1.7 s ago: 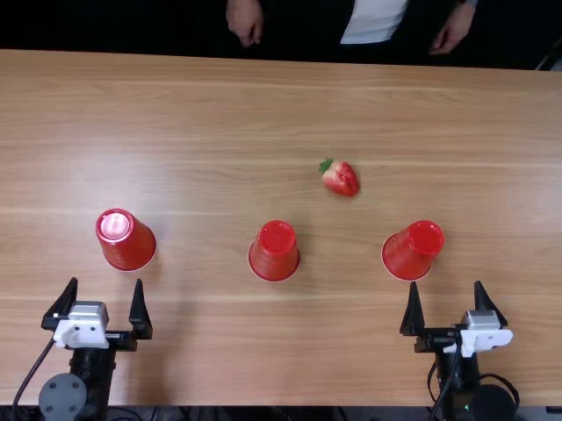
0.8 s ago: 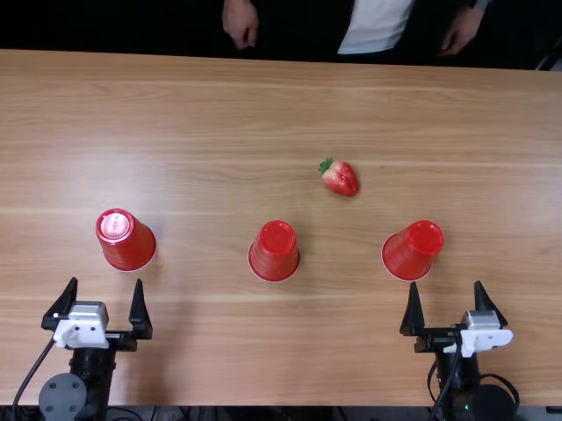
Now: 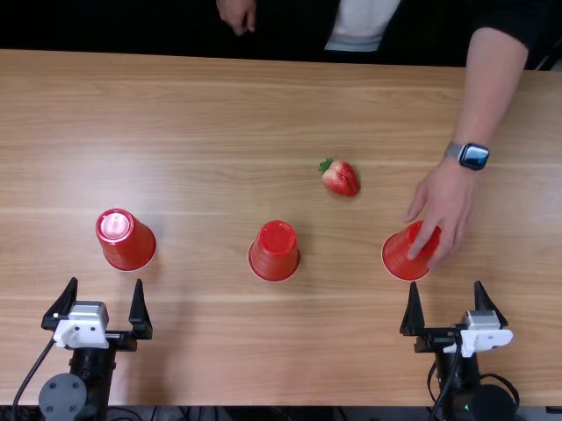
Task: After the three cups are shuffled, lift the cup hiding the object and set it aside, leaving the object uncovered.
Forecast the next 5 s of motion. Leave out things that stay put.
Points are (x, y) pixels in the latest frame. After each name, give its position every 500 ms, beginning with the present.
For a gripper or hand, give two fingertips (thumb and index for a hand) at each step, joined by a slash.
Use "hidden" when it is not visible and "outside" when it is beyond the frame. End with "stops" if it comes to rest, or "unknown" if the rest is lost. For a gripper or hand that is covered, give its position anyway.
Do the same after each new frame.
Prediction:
red plastic cup: (126, 240) (126, 240) (126, 240) (126, 240) (129, 244) (133, 250) (136, 255) (209, 252) (269, 249) (268, 250) (294, 266)
red plastic cup: (274, 252) (274, 252) (274, 252) (274, 252) (270, 247) (264, 241) (258, 234) (191, 236) (135, 239) stops
red plastic cup: (412, 251) (360, 190) (376, 202) (407, 238) (414, 249) (414, 249) (414, 249) (414, 249) (414, 249) (414, 249) (383, 236)
hand on the left: (252, 31)/(240, 34) (241, 26)/(231, 30) (237, 21)/(226, 25) (237, 20)/(227, 23) (215, 60)/(205, 75) (180, 121)/(172, 152) (145, 181)/(139, 230) (208, 196)/(212, 234) (255, 191)/(265, 221) (246, 177)/(250, 213) (305, 212)/(307, 244)
hand on the right: (407, 220)/(410, 257) (359, 158)/(351, 192) (375, 170)/(369, 205) (402, 210)/(405, 246) (371, 213)/(375, 248) (315, 197)/(315, 233) (259, 182)/(255, 218) (183, 178)/(172, 212) (174, 169)/(164, 200) (339, 166)/(346, 200) (381, 180)/(391, 217)

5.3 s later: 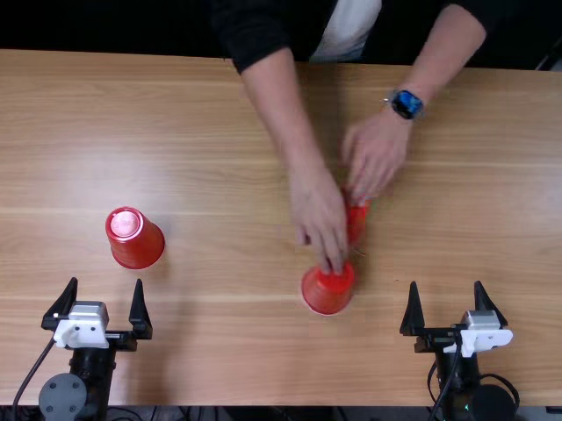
red plastic cup: (328, 287) (410, 251) (408, 245) stops
red plastic cup: (342, 219) (273, 240) (278, 243) stops
hand on the left: (341, 230)/(345, 264) (422, 201)/(429, 233) (405, 172)/(410, 200) (274, 24)/(269, 15) (249, 31)/(242, 30) (224, 39)/(216, 44) (226, 36)/(218, 43) (238, 32)/(229, 38) (243, 31)/(234, 36) stops
hand on the right: (344, 161)/(348, 195) (272, 181)/(272, 218) (289, 168)/(293, 198) (415, 44)/(406, 50) (404, 40)/(399, 45) (393, 35)/(391, 40) outside outside outside (428, 17)/(429, 24) (424, 17)/(421, 26)
robot's left gripper: (80, 277)/(140, 280) (80, 277)/(140, 280) (80, 277)/(140, 280) (80, 277)/(140, 280) (80, 277)/(140, 280) (80, 277)/(140, 280) (69, 282)/(134, 284) (45, 275)/(118, 276) (47, 280)/(120, 279) (48, 288)/(119, 285) (51, 287)/(122, 285)
robot's right gripper: (414, 281)/(476, 280) (414, 281)/(476, 280) (414, 281)/(476, 280) (414, 281)/(476, 280) (414, 281)/(476, 280) (414, 281)/(475, 280) (437, 283)/(507, 283) (450, 279)/(525, 278) (450, 286)/(523, 284) (432, 284)/(500, 279) (417, 279)/(481, 270)

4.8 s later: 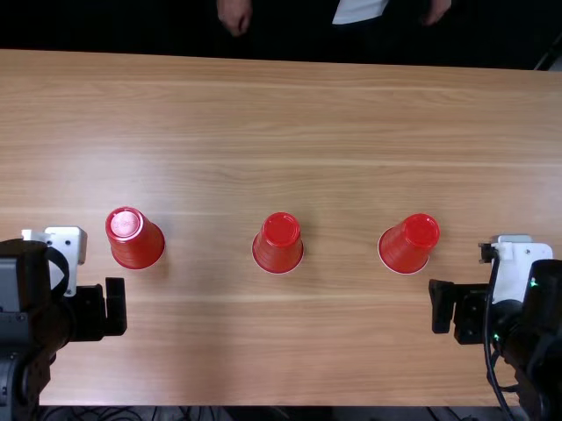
red plastic cup: (278, 243) (278, 243) (278, 243) (278, 243) (278, 243) (279, 243) (279, 243) (287, 240) (309, 233) (329, 249) (334, 287)
hand on the left: (245, 30)/(236, 35) (243, 31)/(235, 36) (244, 30)/(235, 35) (245, 30)/(236, 35) (245, 32)/(236, 37) (245, 33)/(236, 38) (245, 34)/(236, 39) (245, 35)/(237, 41) (246, 36)/(237, 42) (246, 38)/(238, 44) (248, 42)/(240, 48)
hand on the right: (426, 15)/(423, 24) (421, 19)/(417, 29) (421, 21)/(417, 30) (422, 21)/(418, 30) (422, 20)/(419, 29) (422, 22)/(419, 32) (422, 25)/(418, 34) (423, 27)/(418, 37) (424, 30)/(419, 39) (425, 32)/(420, 41) (426, 35)/(422, 43)
robot's left gripper: (49, 288)/(120, 285) (52, 287)/(122, 284) (56, 281)/(125, 279) (57, 272)/(125, 269) stops
robot's right gripper: (429, 281)/(496, 276) (387, 275)/(448, 257) (325, 253)/(378, 224) (287, 237)/(336, 207) (266, 241)/(311, 212) (254, 244)/(297, 215) (258, 245)/(293, 221) (262, 242)/(289, 224) (271, 224)/(301, 207) (318, 252)/(350, 237) (323, 288)/(353, 274)

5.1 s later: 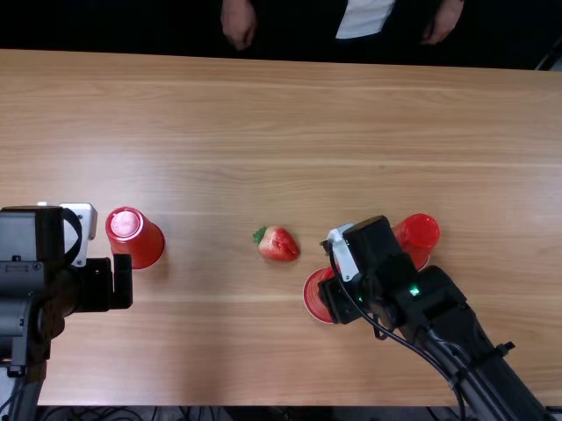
robot's left gripper: (58, 271)/(126, 269) (55, 273)/(124, 271) (53, 274)/(123, 273) (52, 274)/(122, 273) (50, 294)/(121, 294) (54, 306)/(123, 306) (65, 313)/(131, 314) (72, 298)/(136, 301) (81, 277)/(142, 282) stops
robot's right gripper: (320, 293)/(349, 278) (314, 301)/(349, 283) (307, 289)/(350, 266) (352, 274)/(408, 255) (404, 293)/(469, 283) (420, 334)/(485, 329) (420, 355)/(484, 353) (429, 310)/(494, 310) (432, 280)/(498, 279) (416, 280)/(477, 279) (417, 280)/(477, 279)

